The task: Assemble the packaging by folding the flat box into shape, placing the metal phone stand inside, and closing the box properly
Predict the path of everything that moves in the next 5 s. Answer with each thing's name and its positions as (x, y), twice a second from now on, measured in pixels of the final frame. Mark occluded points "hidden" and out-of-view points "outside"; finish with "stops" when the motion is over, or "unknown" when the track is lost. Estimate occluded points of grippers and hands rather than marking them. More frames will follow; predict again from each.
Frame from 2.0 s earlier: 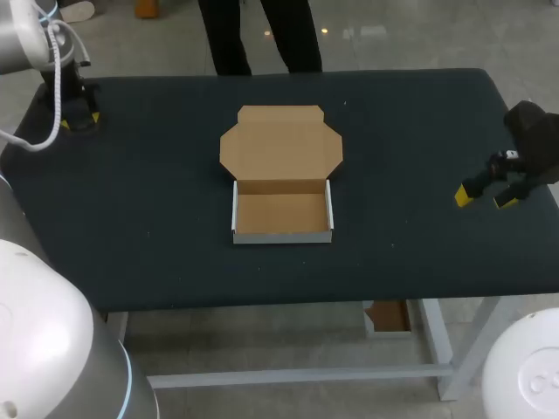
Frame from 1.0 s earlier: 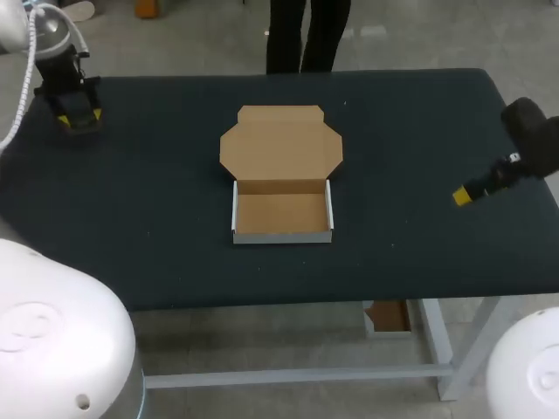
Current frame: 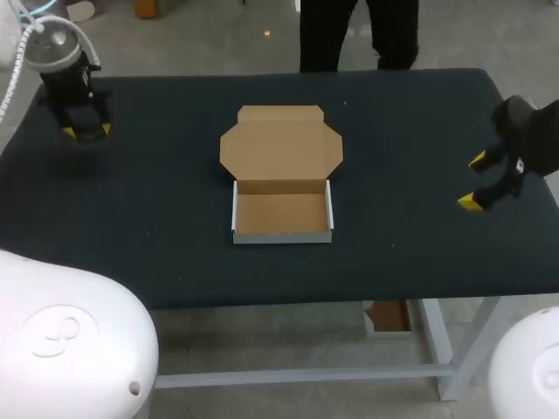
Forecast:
dark metal phone stand: (86, 123) (86, 127) (86, 130) (87, 132) (106, 131) (127, 134) (157, 149) (189, 162) (224, 165) (245, 177) (257, 187)
robot's left gripper: (89, 128) (87, 129) (88, 131) (89, 132) (102, 127) (127, 133) (157, 147) (189, 158) (224, 161) (244, 172) (264, 181)
robot's right gripper: (474, 182) (466, 191) (459, 192) (434, 196) stops

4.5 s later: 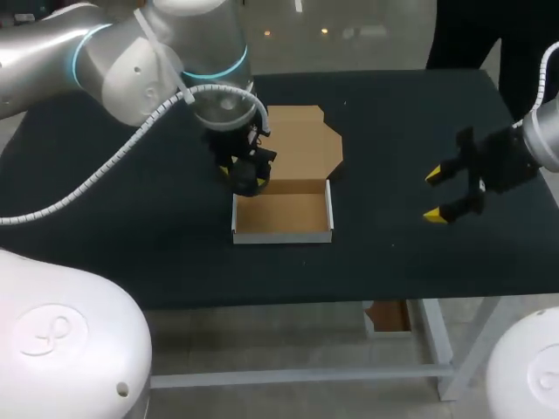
dark metal phone stand: (245, 177) (257, 187) (268, 196) (279, 205) (281, 210) stops
robot's left gripper: (244, 172) (264, 181) (275, 191) (280, 199) (284, 207) (283, 211) (283, 208) (282, 206) (275, 198) (275, 197) (269, 202)

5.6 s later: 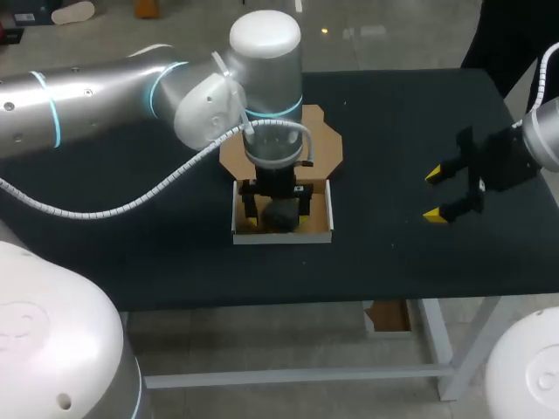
cardboard box: (281, 174) (281, 175) (282, 182) (283, 190) stops
dark metal phone stand: (282, 213) (282, 215) (283, 220) (284, 228) stops
robot's left gripper: (277, 218) (279, 229) (281, 240) (280, 251) (281, 255) (285, 235) (267, 212) (245, 189) (222, 164) (209, 154) (205, 149)

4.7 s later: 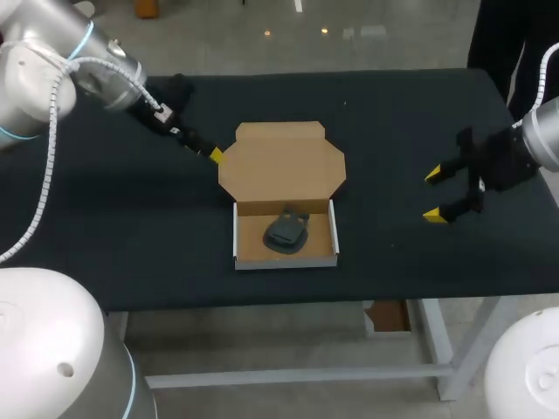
robot's left gripper: (205, 151) (206, 149) (204, 154) (204, 159) (214, 160) (228, 162) (235, 165) (234, 167) (238, 168) stops
robot's right gripper: (433, 195) (433, 195) (433, 195) (434, 194) (433, 182) (425, 167) (419, 156) (414, 147) (409, 147) (405, 143) (404, 143)

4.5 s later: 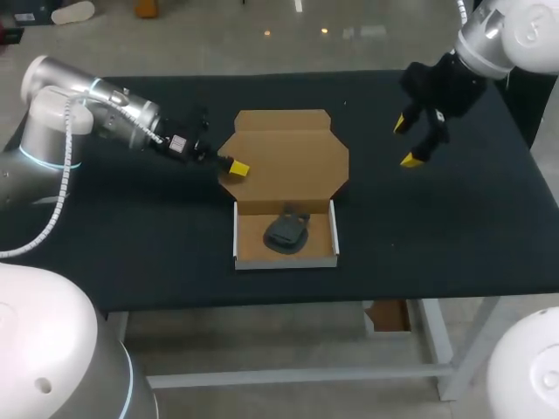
robot's left gripper: (241, 168) (241, 168) (241, 168) (239, 169) (240, 171) (239, 171) (237, 173) (234, 175) stops
robot's right gripper: (405, 143) (404, 143) (403, 142) (400, 137) (397, 133) (388, 119) (373, 111) (369, 110) (370, 110) (369, 111) (358, 102)

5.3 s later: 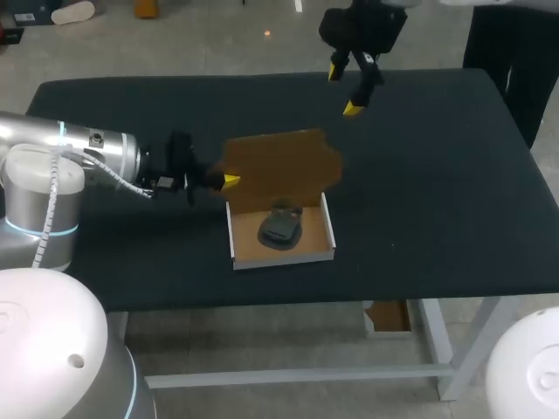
robot's right gripper: (342, 90) (307, 81) (285, 92) (279, 103) (279, 111) (279, 118) (277, 123) (278, 130) (279, 135) stops

